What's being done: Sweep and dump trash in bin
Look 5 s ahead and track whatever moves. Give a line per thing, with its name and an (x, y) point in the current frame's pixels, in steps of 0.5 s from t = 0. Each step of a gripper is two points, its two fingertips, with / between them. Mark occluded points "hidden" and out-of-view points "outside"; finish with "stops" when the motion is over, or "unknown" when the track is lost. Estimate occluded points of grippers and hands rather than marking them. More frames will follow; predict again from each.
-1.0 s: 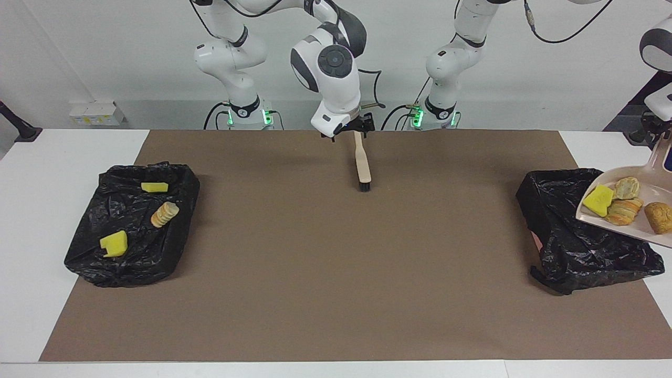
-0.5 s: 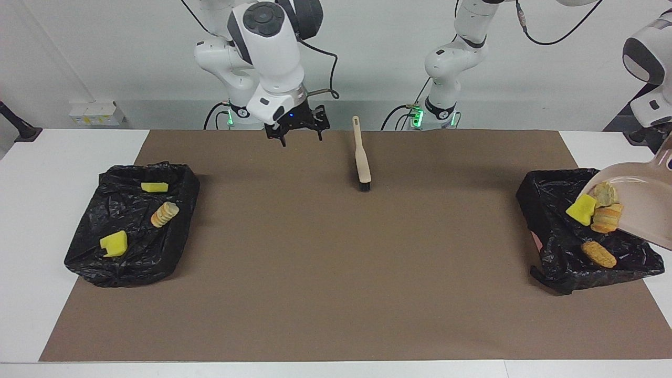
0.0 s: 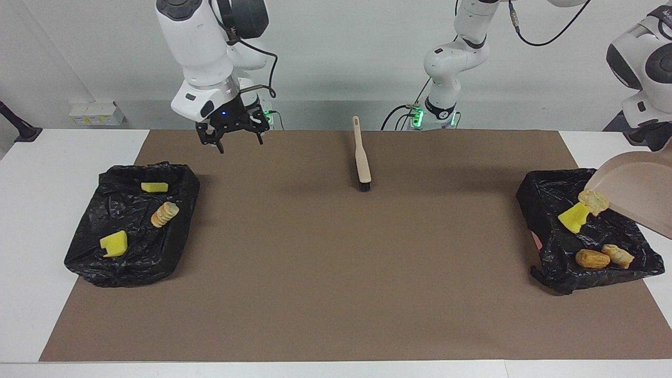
beige dustpan: (647, 189) (653, 183) (601, 213) (510, 232) (418, 237) (380, 247) (363, 254) stops
robot's left gripper: outside outside (620, 147)/(637, 150) (500, 169)/(513, 171) (399, 179)/(411, 179) (357, 200)/(367, 200) (359, 203)/(368, 204) (355, 204)/(369, 205) (369, 202)/(398, 203) (433, 187)/(463, 189) (483, 173)/(515, 175)
robot's right gripper: (221, 151)/(257, 143) (175, 144)/(214, 140) (145, 141)/(184, 140) (155, 141)/(193, 138) stops

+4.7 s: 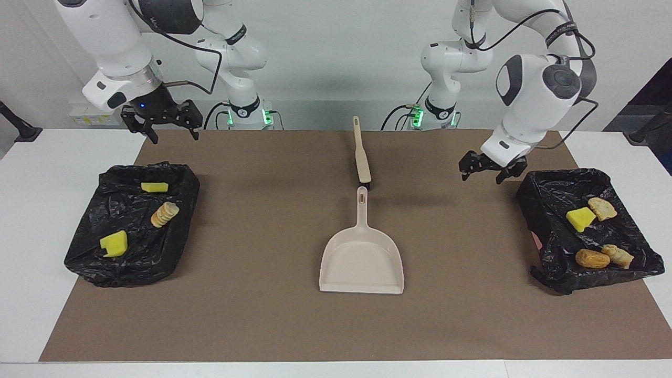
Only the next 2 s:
robot's left gripper: (464, 179)/(496, 182) (493, 157)/(528, 159) (508, 130)/(545, 131) stops

